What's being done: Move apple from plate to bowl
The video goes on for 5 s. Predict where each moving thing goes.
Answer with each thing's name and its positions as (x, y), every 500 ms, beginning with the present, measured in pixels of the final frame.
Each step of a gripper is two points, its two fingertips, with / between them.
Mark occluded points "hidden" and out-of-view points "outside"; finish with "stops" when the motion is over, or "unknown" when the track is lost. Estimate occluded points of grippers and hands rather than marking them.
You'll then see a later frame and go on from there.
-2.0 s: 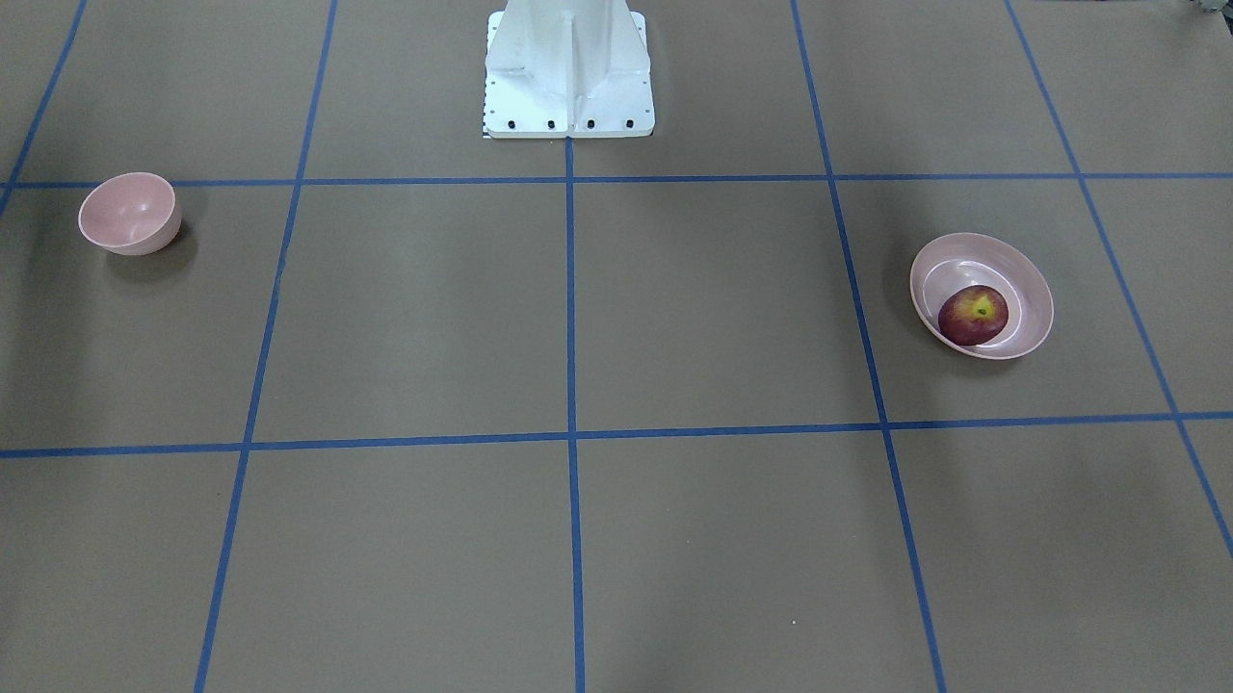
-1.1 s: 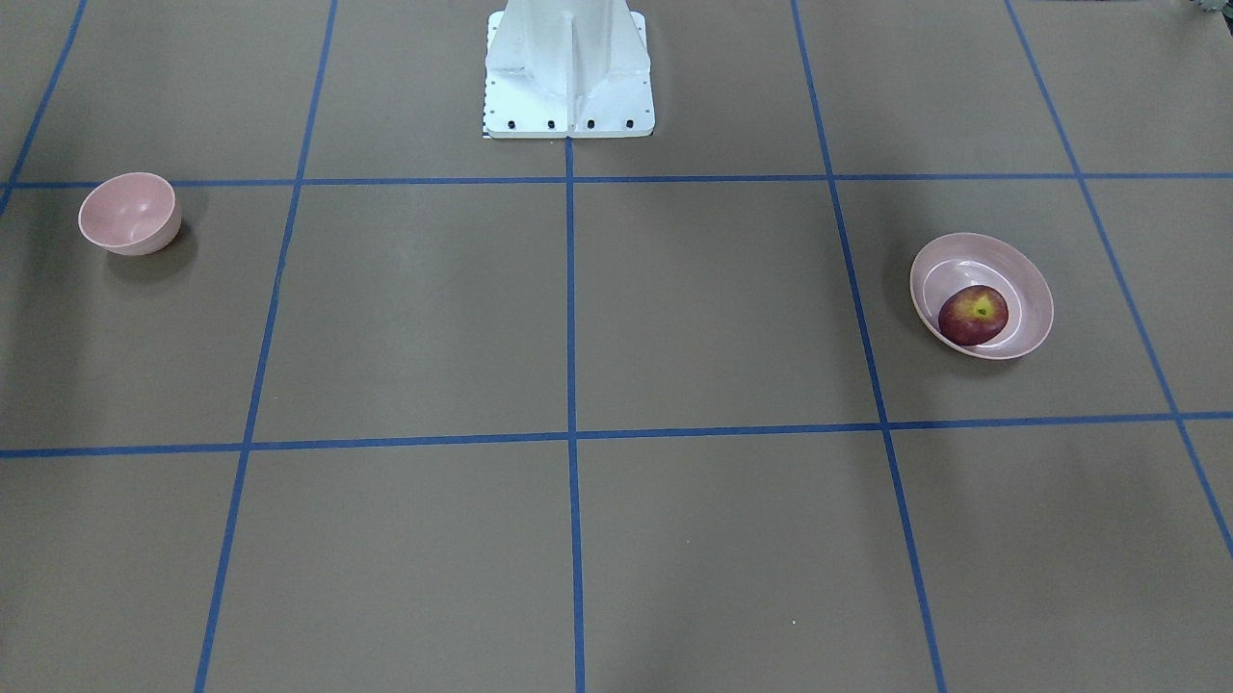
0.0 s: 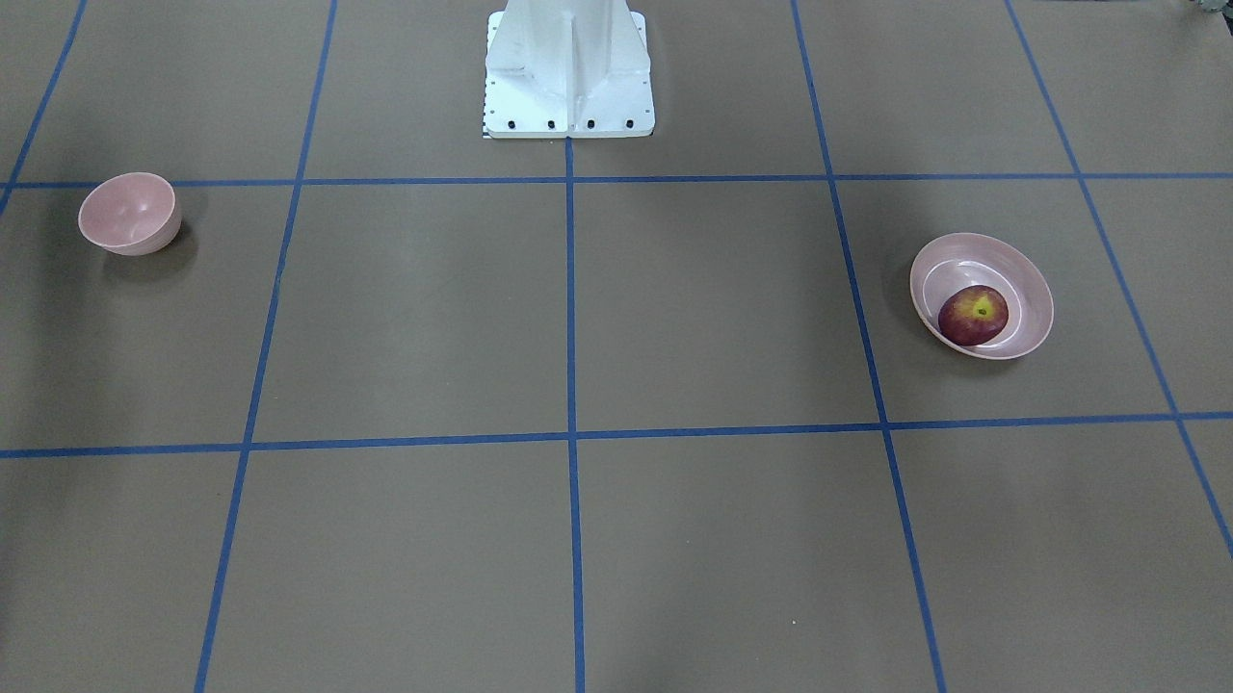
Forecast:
small pink bowl: (129, 214) (129, 214) (129, 214) (129, 214) (129, 214) (131, 216) (143, 227) (155, 238) (207, 258) (262, 280) (310, 290)
robot's left gripper: outside outside/(1226, 290) outside/(1217, 291) outside/(1217, 291) outside/(1217, 291) outside/(1217, 292) outside/(1204, 294) (1180, 298)/(1110, 300) (1081, 295)/(1014, 301) (1038, 308)/(972, 313) (1027, 318)/(963, 323)
robot's right gripper: outside (16, 239)/outside (95, 204)/(41, 229) (117, 202)/(63, 226) (122, 209)/(70, 230) (117, 221)/(99, 228) (116, 225)/(114, 226) (122, 246)/(120, 246) (168, 268)/(166, 269) (227, 287)/(225, 287) (271, 295)/(269, 295)

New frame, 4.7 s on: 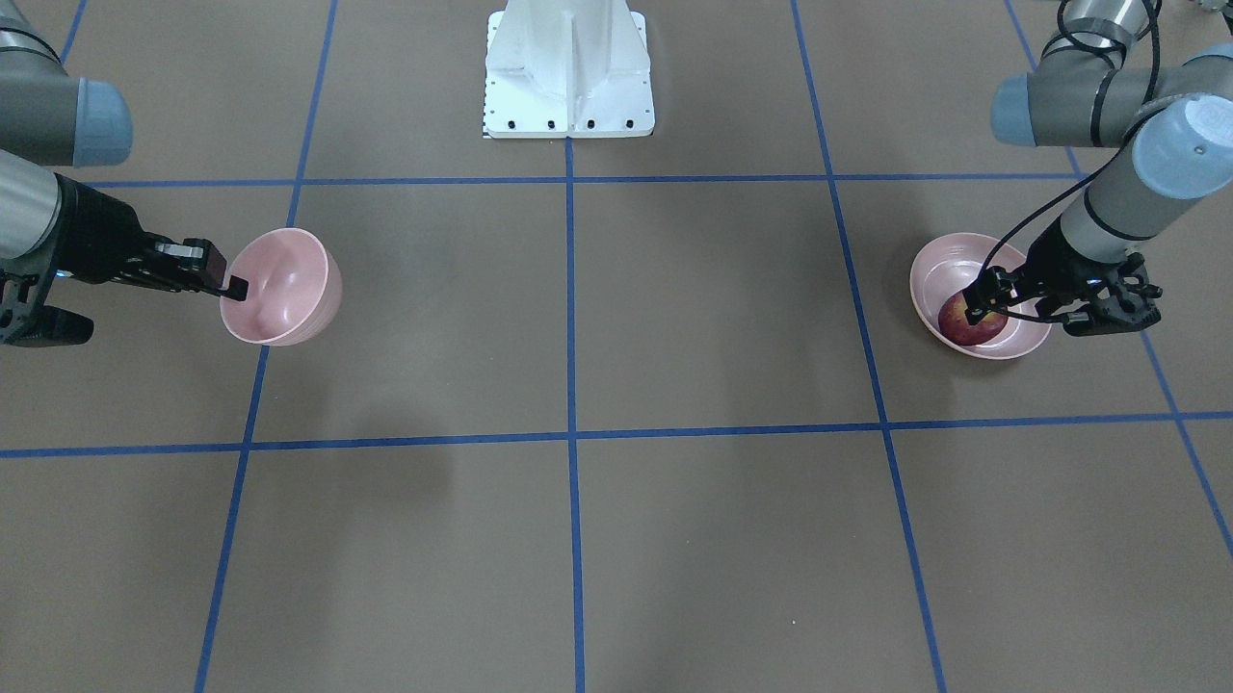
small pink bowl: (281, 287) (325, 291) (370, 293) (414, 292) (449, 290) (505, 314) (559, 337) (561, 347) (564, 356) (566, 365) (566, 366)
red apple: (973, 314) (973, 314) (973, 314) (973, 311) (972, 296) (942, 275) (909, 256) (839, 261) (768, 265) (698, 269) (656, 296)
robot's left gripper: (1035, 314)/(970, 319) (1020, 317)/(956, 321) (1006, 315)/(942, 319) (995, 315)/(935, 318) (993, 298)/(939, 301) (965, 264)/(905, 267) (938, 255)/(878, 257) (930, 253)/(870, 255) (860, 251)/(801, 256) (734, 260)/(675, 268) (634, 306)/(573, 315)
robot's right gripper: (244, 291)/(241, 291) (286, 296)/(283, 296) (333, 297)/(330, 297) (372, 297)/(369, 297) (406, 291)/(403, 291) (463, 299)/(460, 299) (515, 339)/(513, 339) (526, 364)/(521, 364) (540, 374)/(500, 374) (493, 389)/(420, 384) (371, 402)/(295, 392)

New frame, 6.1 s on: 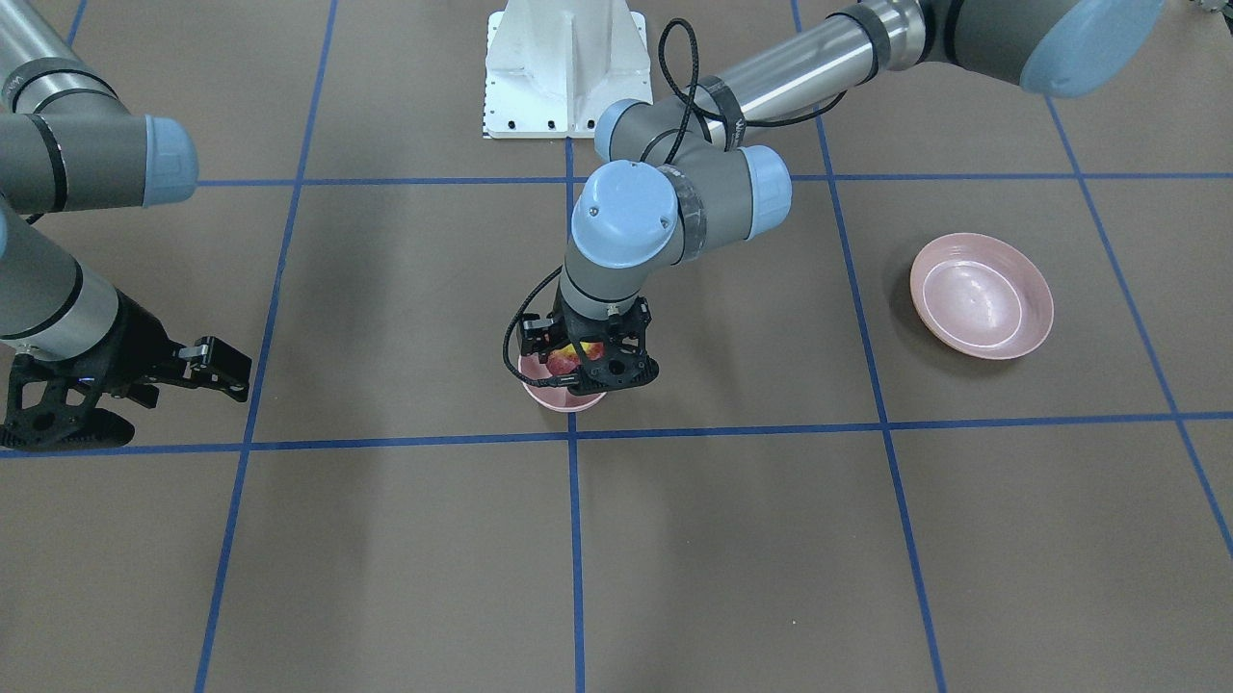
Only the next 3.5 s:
robot's left gripper: (600, 350)/(542, 358) (598, 353)/(542, 363) (610, 349)/(541, 359) (741, 373)/(667, 374) (1081, 391)/(997, 386) outside outside outside
robot's right gripper: (233, 389)/(150, 397) (190, 384)/(105, 398) (92, 389)/(4, 394) outside outside outside outside outside

